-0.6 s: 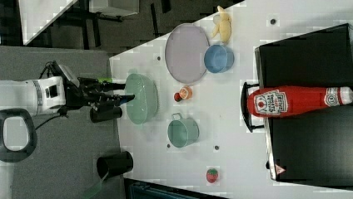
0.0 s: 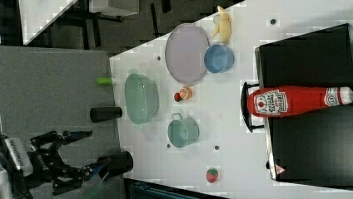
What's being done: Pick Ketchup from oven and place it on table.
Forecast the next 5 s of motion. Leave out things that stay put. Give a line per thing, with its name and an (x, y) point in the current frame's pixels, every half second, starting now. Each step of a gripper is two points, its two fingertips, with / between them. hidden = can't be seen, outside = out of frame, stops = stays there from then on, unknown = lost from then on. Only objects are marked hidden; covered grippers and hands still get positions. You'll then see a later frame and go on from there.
red plush ketchup bottle: (298, 101) (298, 101) (298, 101) (298, 100) (299, 100) (299, 99) (300, 95) (269, 91) (182, 87) (144, 87) (179, 102)
black robot gripper: (92, 133)/(110, 160) (157, 116)/(173, 148) (222, 99)/(236, 136) (247, 93)/(257, 129) (259, 90)/(266, 122) (270, 87)/(274, 115) (273, 84)/(278, 114) (246, 81)/(253, 113) (170, 84)/(180, 108) (139, 91)/(151, 104) (173, 105)/(184, 118)

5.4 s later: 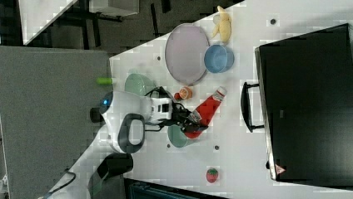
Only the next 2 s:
red plush ketchup bottle: (204, 114) (224, 114) (226, 115) stops
black robot gripper: (197, 115)/(208, 128) (209, 107)/(221, 123) (165, 95)/(180, 114) (113, 83)/(132, 104) (87, 77)/(107, 98)

